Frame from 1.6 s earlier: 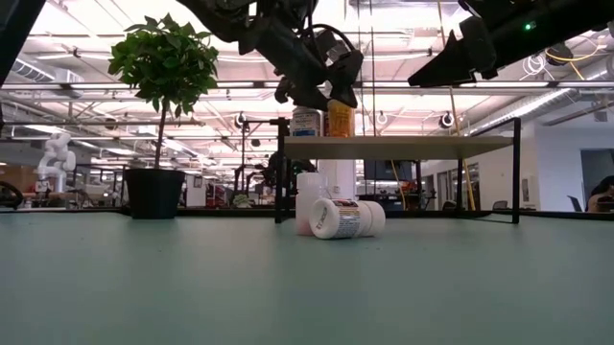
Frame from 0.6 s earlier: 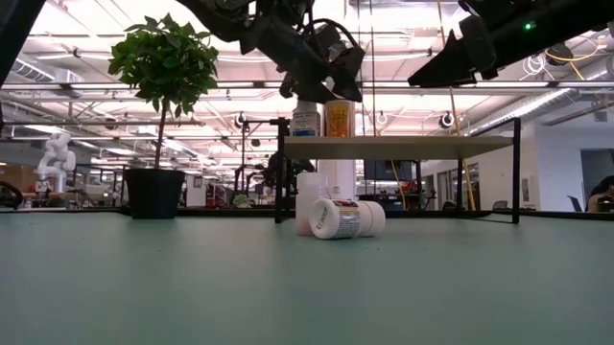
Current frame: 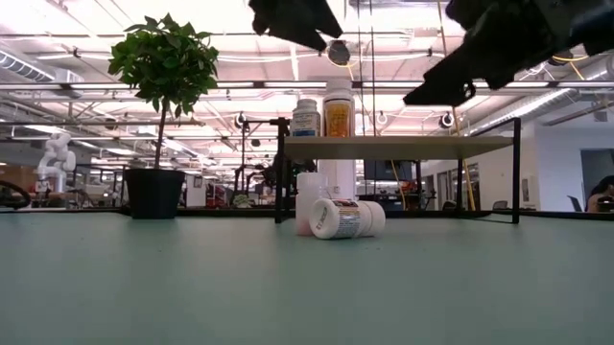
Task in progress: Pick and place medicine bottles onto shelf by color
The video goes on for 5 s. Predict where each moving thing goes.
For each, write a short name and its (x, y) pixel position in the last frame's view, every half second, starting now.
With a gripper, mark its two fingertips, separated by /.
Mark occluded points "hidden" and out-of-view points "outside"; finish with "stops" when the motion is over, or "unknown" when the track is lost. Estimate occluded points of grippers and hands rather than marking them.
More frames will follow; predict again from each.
white Excedrin bottle: (347, 218) (350, 218) (352, 218) (362, 200) (394, 125) (399, 115) (398, 118) (403, 112) (413, 90) (420, 59) (423, 45)
robot's left gripper: (327, 50)/(341, 39) (322, 111)/(337, 103) (329, 105)/(345, 96) (324, 116)/(338, 92) (365, 121)/(379, 81) (388, 143)/(405, 95) (384, 145)/(393, 121) (388, 142)/(398, 121) (407, 109)/(418, 92) (411, 80)/(426, 64) (416, 65)/(431, 48)
robot's right gripper: (422, 80)/(403, 102) (375, 171)/(358, 174) (360, 231)/(341, 229) (376, 216)/(363, 215) (417, 132)/(394, 128) (414, 133)/(393, 123) (413, 135)/(392, 124) (421, 90)/(391, 93) (448, 59)/(428, 93) (457, 39)/(433, 85) (404, 32)/(392, 69)

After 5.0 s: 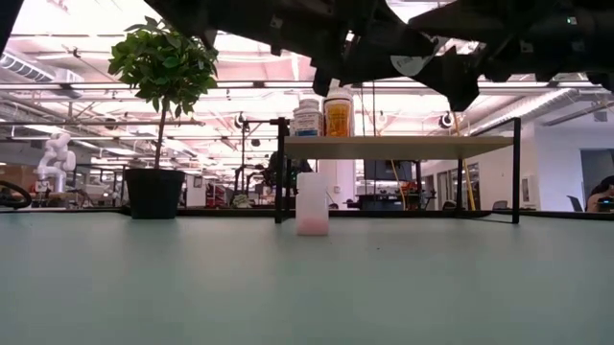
white Excedrin bottle: (423, 45) (426, 41) (429, 38) (428, 32) (427, 32) (425, 33) (423, 70) (422, 107) (419, 137) (415, 137) (412, 138)
robot's left gripper: (416, 65)/(431, 48) (416, 64)/(430, 48) (418, 55)/(432, 39) (421, 52)/(435, 37) (419, 50)/(434, 34) (417, 50)/(434, 31) (400, 74)/(416, 62) (409, 101)/(432, 94) (415, 108)/(435, 100) (420, 108)/(433, 102) (418, 109)/(430, 104)
robot's right gripper: (404, 32)/(392, 69) (402, 31)/(392, 63) (404, 11)/(392, 49) (405, 8)/(394, 37) (407, 9)/(394, 37) (403, 25)/(395, 44) (411, 145)/(405, 146) (393, 152)/(387, 152) (390, 147)/(385, 147) (382, 142)/(376, 143) (380, 139)/(374, 140)

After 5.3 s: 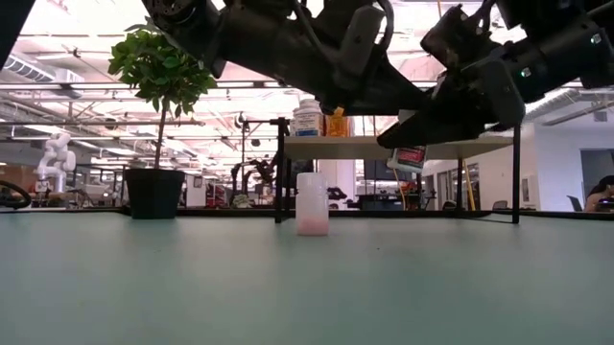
white Excedrin bottle: (411, 140) (426, 128) (429, 118) (431, 107) (434, 97) (436, 94) (434, 90) (418, 97) (392, 111) (373, 127) (370, 131)
robot's left gripper: (417, 109)/(428, 104) (417, 99)/(429, 94) (417, 98)/(429, 92) (417, 83)/(429, 75) (425, 71)/(436, 60) (427, 68)/(438, 56) (429, 64)/(441, 51) (352, 36)/(364, 22) (327, 33)/(337, 21) (328, 46)/(338, 39) (328, 45)/(339, 38)
robot's right gripper: (381, 143)/(377, 142) (403, 129)/(398, 132) (428, 96)/(414, 111) (434, 96)/(419, 112) (440, 68)/(423, 88) (437, 64)/(423, 80) (428, 71)/(418, 83) (399, 66)/(398, 73) (377, 84)/(381, 87) (364, 120)/(369, 124) (362, 124)/(368, 129)

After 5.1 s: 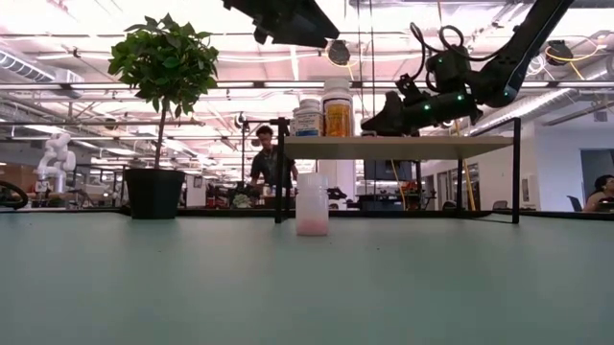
translucent bottle with pink pills: (312, 204) (312, 204) (312, 204) (312, 204) (312, 204) (315, 196) (321, 176) (374, 113) (384, 120) (380, 125) (377, 129)
robot's left gripper: (328, 44)/(339, 37) (329, 43)/(340, 35) (318, 57)/(327, 49) (283, 111)/(291, 105) (286, 113)/(292, 110) (288, 112)/(294, 112) (286, 113)/(294, 112) (275, 129)/(285, 131) (277, 131)/(288, 132) (277, 132)/(289, 134) (279, 129)/(293, 128)
robot's right gripper: (362, 125)/(368, 130) (366, 104)/(372, 111) (381, 57)/(378, 70) (361, 72)/(352, 87) (311, 163)/(310, 169) (304, 180)/(305, 184) (315, 153)/(315, 157) (379, 79)/(382, 81) (373, 111)/(378, 115) (371, 121)/(377, 125) (370, 99)/(378, 109)

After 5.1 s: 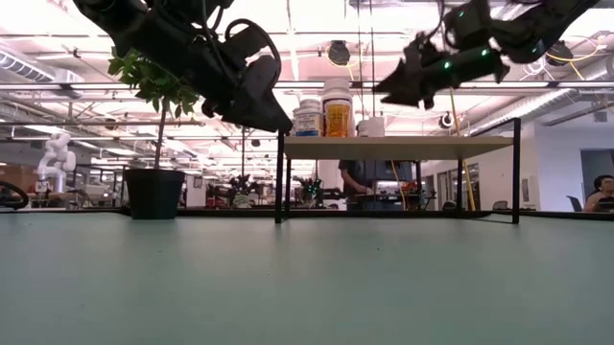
robot's left gripper: (279, 129)/(293, 128) (284, 125)/(297, 120) (303, 95)/(314, 82) (310, 105)/(322, 95) (319, 99)/(325, 85) (345, 82)/(350, 64) (351, 77)/(357, 63) (356, 77)/(362, 63) stops
robot's right gripper: (373, 88)/(380, 99) (380, 25)/(379, 42) outside/(374, 4) outside/(388, 6) (486, 8)/(444, 59) outside outside outside outside outside (594, 73)/(544, 88)

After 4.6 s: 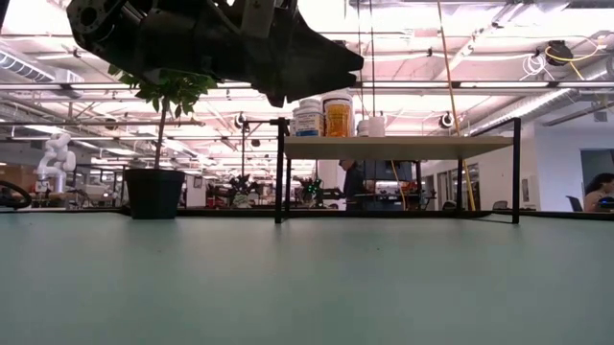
amber prescription bottle: hidden hidden (398, 99) (387, 114) (386, 121) (379, 121) (375, 122) (376, 123) (376, 123) (376, 123) hidden
robot's left gripper: (356, 79)/(362, 63) (354, 88)/(360, 73) (351, 101)/(356, 88) (352, 98)/(357, 87) (352, 98)/(357, 87) (352, 98)/(357, 87) (352, 99)/(357, 88) (350, 103)/(356, 93) (353, 92)/(358, 77) (399, 117)/(412, 106) (441, 145)/(460, 140)
robot's right gripper: outside (526, 71)/(493, 81) (404, 87)/(402, 91) (389, 114)/(389, 119) (391, 110)/(391, 115) (379, 108)/(381, 114) (397, 112)/(398, 115) (427, 72)/(429, 82) (505, 127)/(491, 138) (536, 136)/(506, 149) (507, 86)/(472, 106)

